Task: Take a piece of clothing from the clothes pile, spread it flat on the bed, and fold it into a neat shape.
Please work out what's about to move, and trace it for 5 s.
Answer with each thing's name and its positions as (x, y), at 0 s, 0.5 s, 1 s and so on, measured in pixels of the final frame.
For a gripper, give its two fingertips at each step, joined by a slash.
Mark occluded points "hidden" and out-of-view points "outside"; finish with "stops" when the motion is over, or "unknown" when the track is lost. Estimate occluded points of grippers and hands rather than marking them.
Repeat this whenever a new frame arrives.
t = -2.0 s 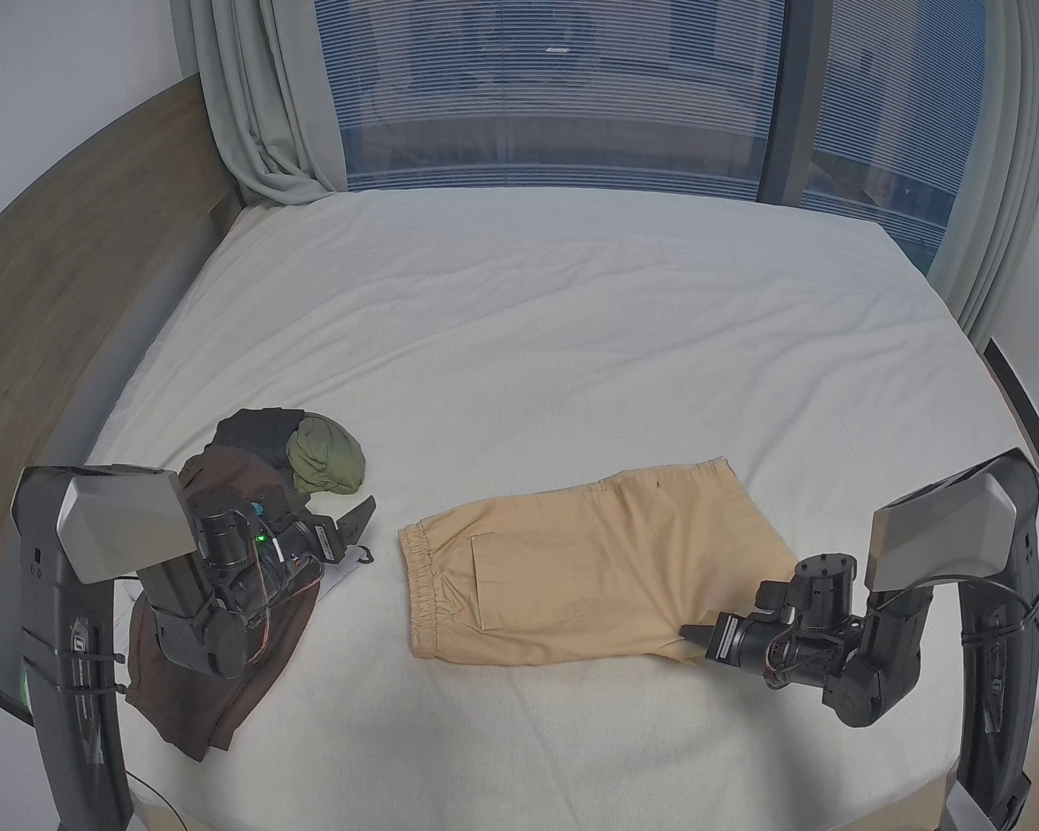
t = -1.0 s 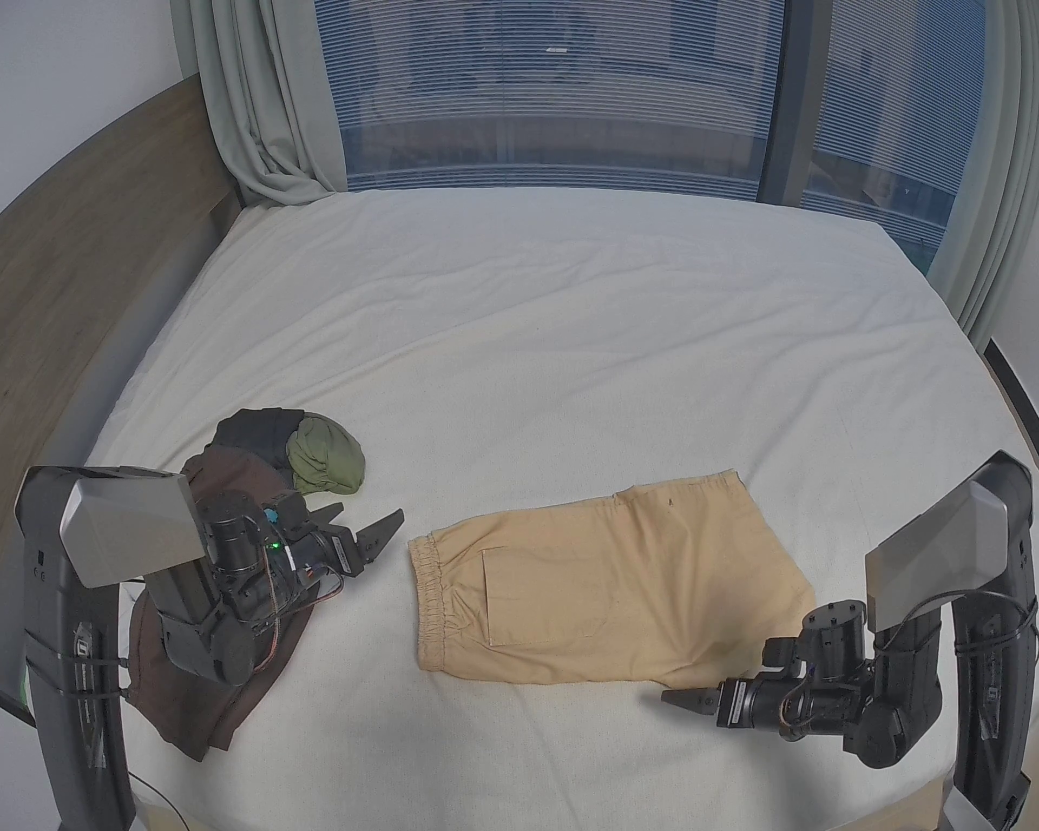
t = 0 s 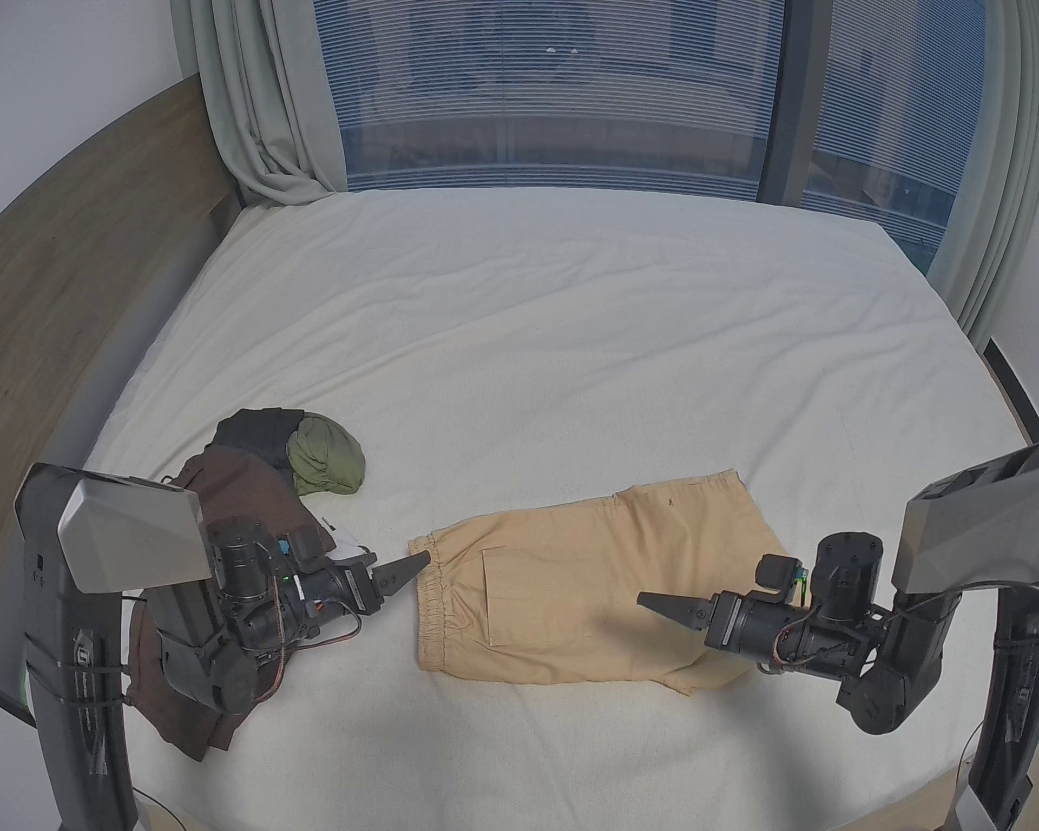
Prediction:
tan shorts: (614, 586) (614, 586) (614, 586) (614, 586) (613, 586) (611, 586) (609, 586) (588, 587) (564, 589) (532, 593) (526, 594)
robot's left gripper: (375, 555)/(426, 556) (386, 577)/(435, 573) (398, 606)/(447, 603) (419, 612)/(468, 608) (431, 607)/(478, 599) (443, 607)/(475, 602) (444, 604)/(450, 603) (414, 590)/(420, 588) (391, 583)/(396, 581) (353, 578)/(357, 576) (354, 572)/(358, 570)
robot's right gripper: (645, 591)/(687, 604) (670, 571)/(710, 585) (669, 574)/(709, 588) (666, 578)/(707, 591) (663, 582)/(704, 596) (660, 590)/(701, 602) (660, 588)/(702, 602) (658, 591)/(700, 604) (654, 596)/(696, 609) (645, 603)/(687, 614) (635, 609)/(679, 618)

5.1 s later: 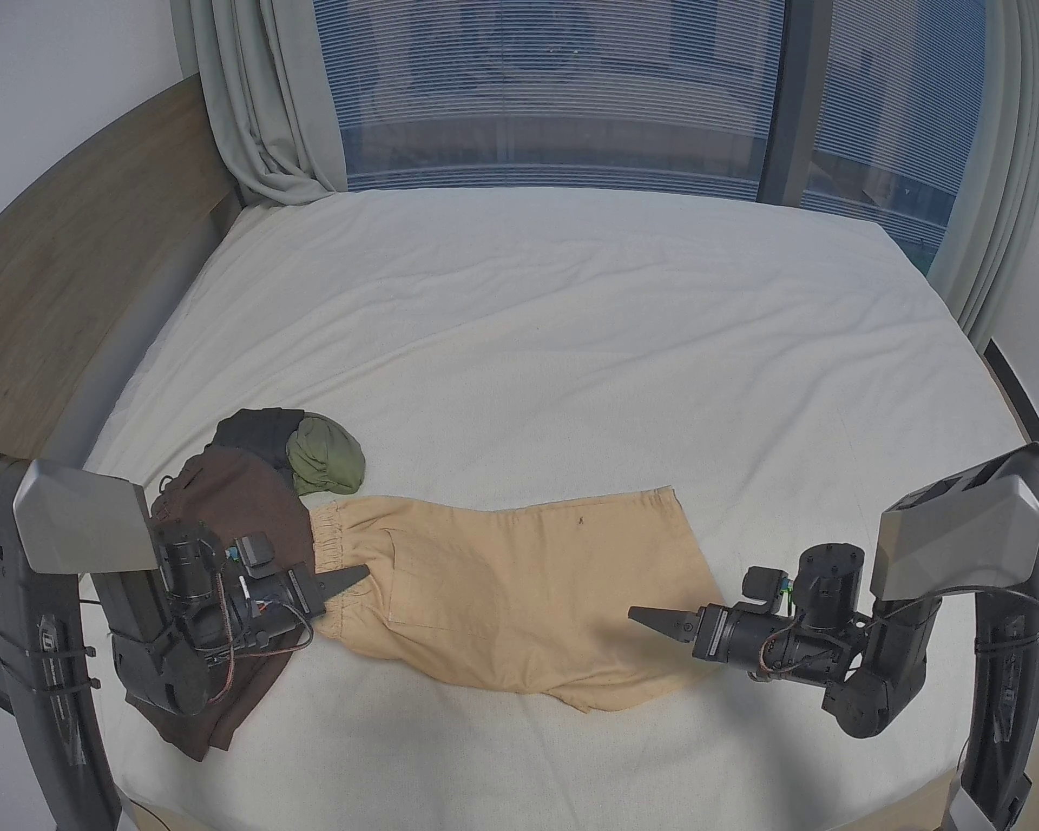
tan shorts: (526, 594) (544, 591) (571, 588) (596, 591) (607, 592) stops
robot's left gripper: (364, 570)/(368, 568) (421, 541)/(426, 539) (485, 527)/(491, 526) (545, 542)/(550, 541) (587, 561)/(593, 560) (618, 567)/(624, 566) (593, 569)/(645, 562) (571, 562)/(621, 557) (497, 551)/(543, 543) (394, 541)/(442, 556) (346, 534)/(397, 568)
robot's right gripper: (633, 607)/(677, 616) (631, 596)/(675, 604) (636, 579)/(678, 590) (647, 537)/(688, 554) (662, 511)/(702, 532) (674, 493)/(713, 516) (675, 489)/(713, 513) (664, 506)/(703, 529) (649, 525)/(691, 545) (641, 537)/(683, 556) (639, 541)/(682, 559)

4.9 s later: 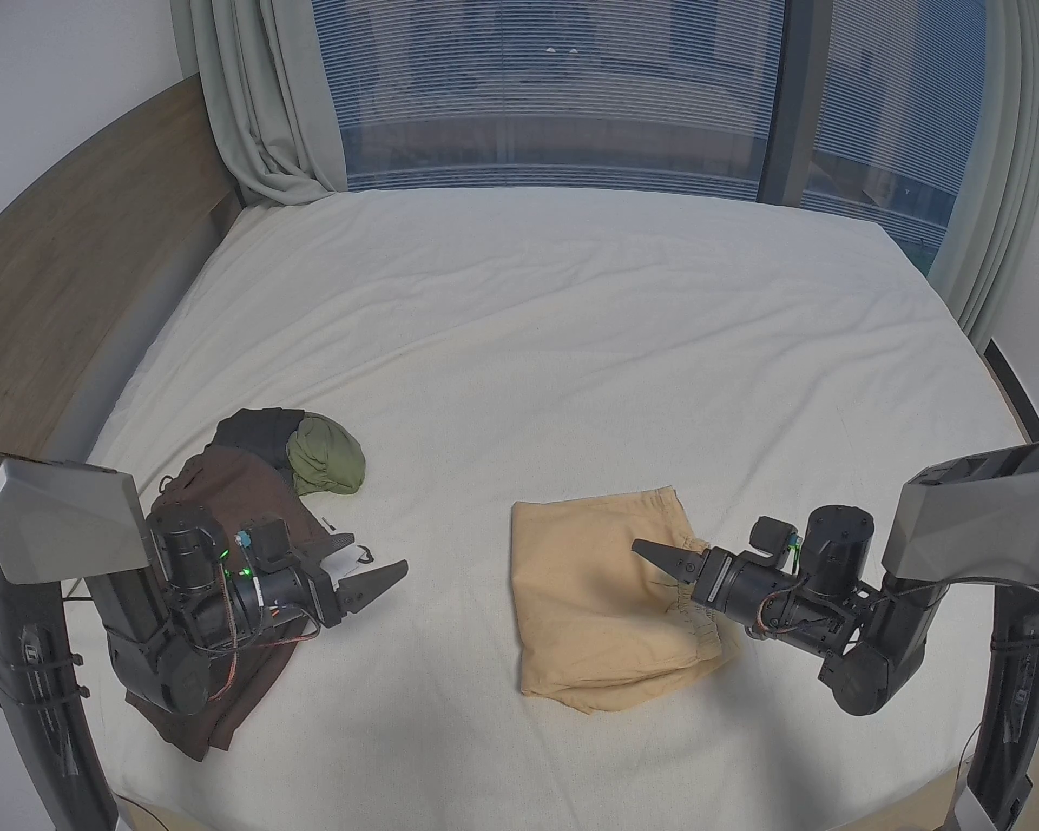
tan shorts: (614, 597) (614, 597) (614, 597) (614, 597) (613, 597) (612, 597) (612, 597) (611, 596) (607, 596) (603, 592) (595, 563)
robot's left gripper: (352, 535)/(403, 565) (337, 557)/(387, 598) (341, 570)/(389, 614) (345, 576)/(393, 621) (348, 579)/(396, 624) (348, 579)/(396, 625) (349, 580)/(396, 625) (348, 580)/(396, 626) (344, 575)/(392, 620) stops
robot's right gripper: (638, 541)/(681, 559) (641, 565)/(687, 577) (661, 593)/(711, 595) (682, 612)/(732, 611) (677, 627)/(727, 628) (648, 632)/(693, 642) (650, 630)/(688, 638) (665, 635)/(672, 636) (656, 638)/(663, 639) (648, 621)/(655, 622) (642, 555)/(648, 557)

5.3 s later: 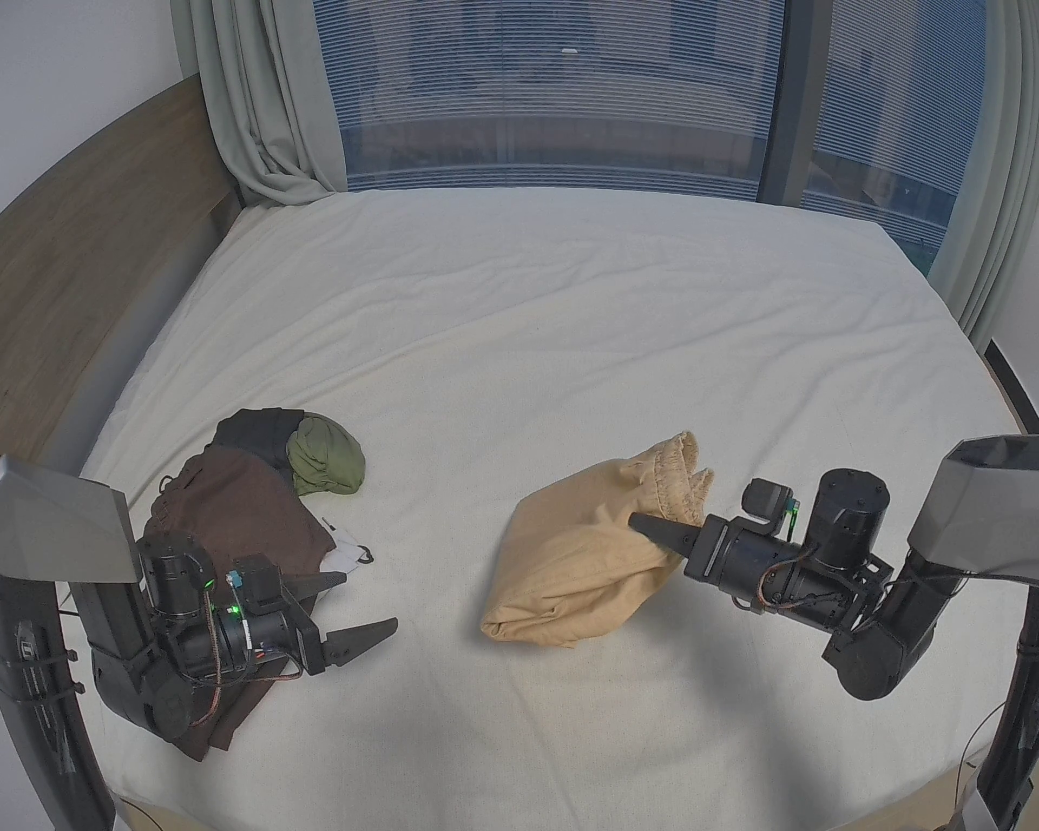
tan shorts: (591, 545) (581, 487) (565, 427) (556, 416) (552, 398) (548, 406) (560, 467) (565, 471) stops
robot's right gripper: (635, 512)/(641, 514) (619, 441)/(625, 445) (601, 375)/(608, 381) (593, 377)/(600, 382) (586, 345)/(592, 350) (578, 380)/(585, 384) (595, 477)/(602, 481) (587, 482)/(627, 505) (596, 527)/(644, 542) (575, 440)/(622, 461) (572, 480)/(617, 499)

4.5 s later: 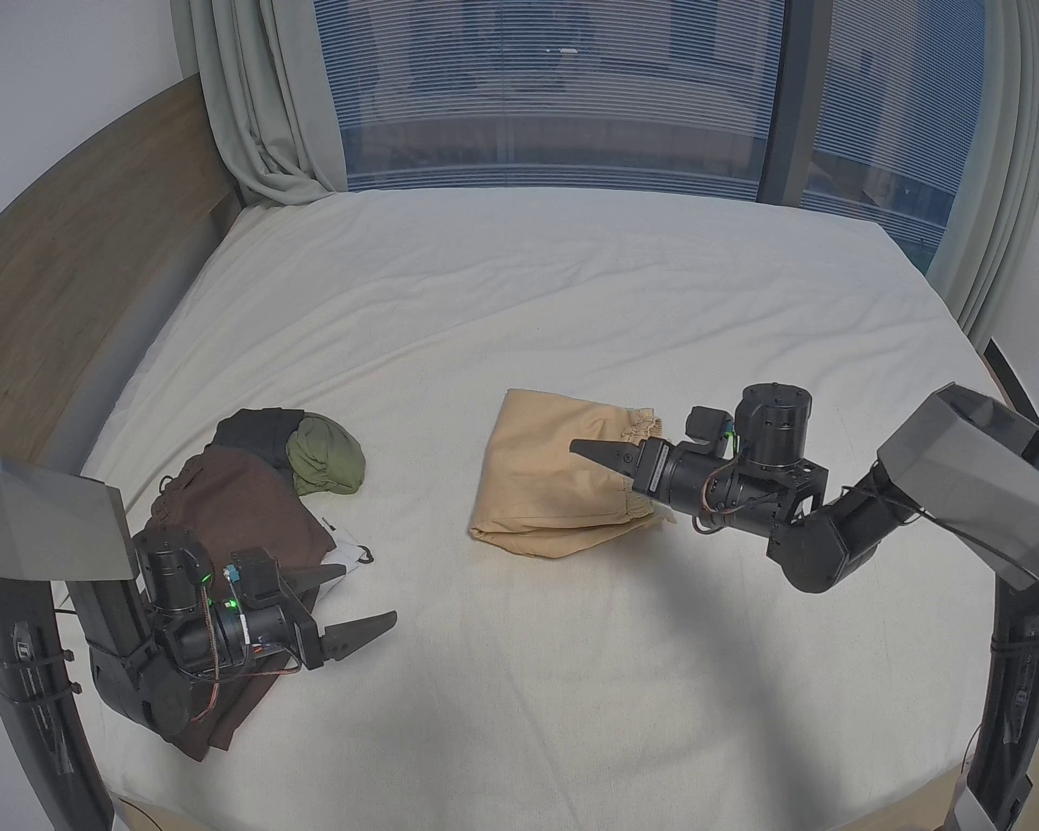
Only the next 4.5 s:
robot's left gripper: (344, 568)/(392, 614) (345, 568)/(393, 614) (353, 545)/(397, 595) (381, 506)/(419, 563) (321, 521)/(350, 617) (201, 582)/(223, 680) (144, 723)/(197, 817) (55, 690)/(131, 749) (50, 689)/(125, 745) (47, 691)/(120, 739)
robot's right gripper: (575, 440)/(622, 461) (572, 480)/(617, 499) (592, 444)/(637, 467) (751, 350)/(798, 369) (976, 401)/(996, 400) (1032, 629)/outside (1001, 665)/outside (1001, 672)/outside (1001, 672)/outside (977, 696)/(1031, 661)

